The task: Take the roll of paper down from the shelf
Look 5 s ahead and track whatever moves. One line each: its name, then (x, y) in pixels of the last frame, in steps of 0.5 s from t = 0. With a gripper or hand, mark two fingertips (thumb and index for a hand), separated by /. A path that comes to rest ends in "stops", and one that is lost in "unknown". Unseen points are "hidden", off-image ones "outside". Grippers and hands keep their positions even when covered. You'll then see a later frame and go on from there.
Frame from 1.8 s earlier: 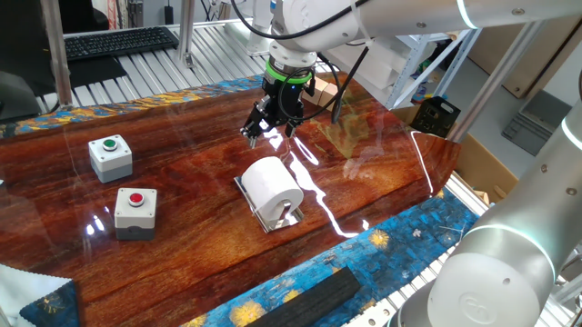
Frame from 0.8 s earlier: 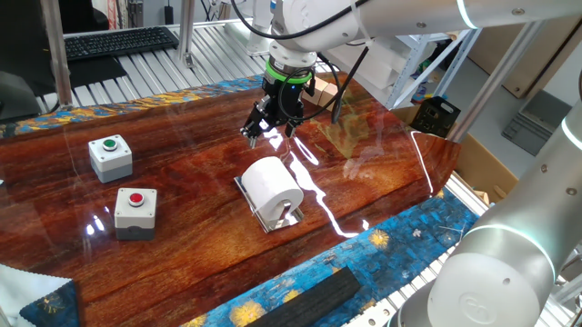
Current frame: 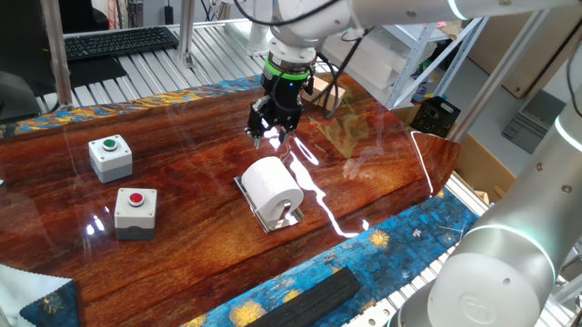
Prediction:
gripper: (254, 147)/(280, 142) (262, 147)/(272, 146) (267, 147)/(267, 147) (266, 149)/(266, 149) (263, 154)/(268, 153) (255, 161)/(280, 157) (249, 167)/(286, 160) (250, 174)/(286, 166) (253, 179)/(289, 171) (252, 184)/(288, 176) (252, 185)/(288, 177)

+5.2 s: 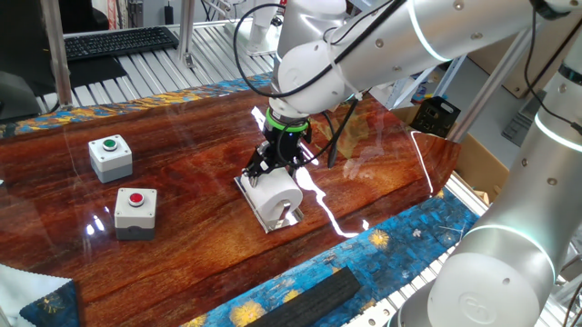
white paper roll: (272, 188) (272, 188) (272, 188) (271, 187) (271, 185) (271, 185) (266, 179) (261, 170) (256, 162) (253, 156) (251, 148)
gripper: (252, 185)/(288, 178) (252, 185)/(287, 178) (255, 186)/(286, 178) (255, 183)/(285, 175) (255, 182)/(286, 175) (255, 181)/(285, 174) (251, 175)/(281, 168) (245, 167)/(275, 160) (241, 160)/(270, 152) (238, 152)/(266, 144) (235, 145)/(263, 138)

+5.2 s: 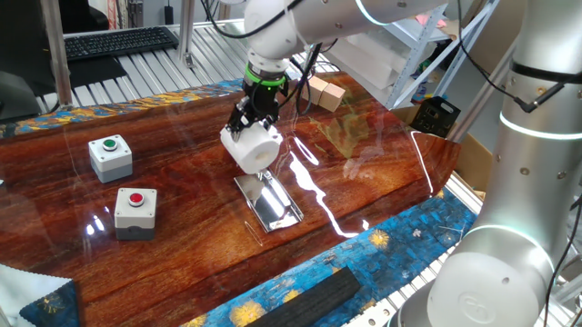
white paper roll: (250, 145) (254, 142) (261, 141) (268, 140) (277, 140) (284, 143) (286, 144) (284, 145) stops
gripper: (235, 140)/(262, 133) (240, 137)/(265, 128) (248, 137)/(272, 127) (256, 136)/(279, 125) (266, 137)/(288, 127) (272, 138)/(295, 129) (274, 140)/(297, 131) (273, 141)/(297, 134) (272, 140)/(300, 131) stops

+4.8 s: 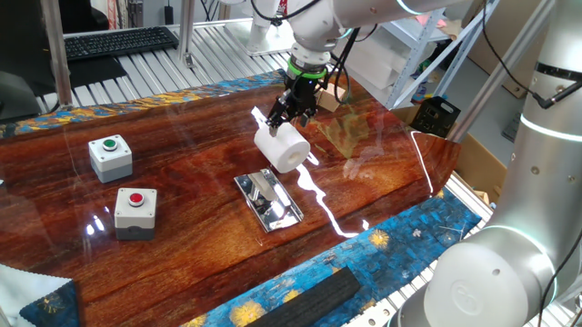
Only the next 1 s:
human hand: outside (94, 19)/(101, 26) (113, 17)/(125, 20)
gripper: (273, 135)/(301, 127) (268, 149)/(300, 140) (261, 166)/(289, 158)

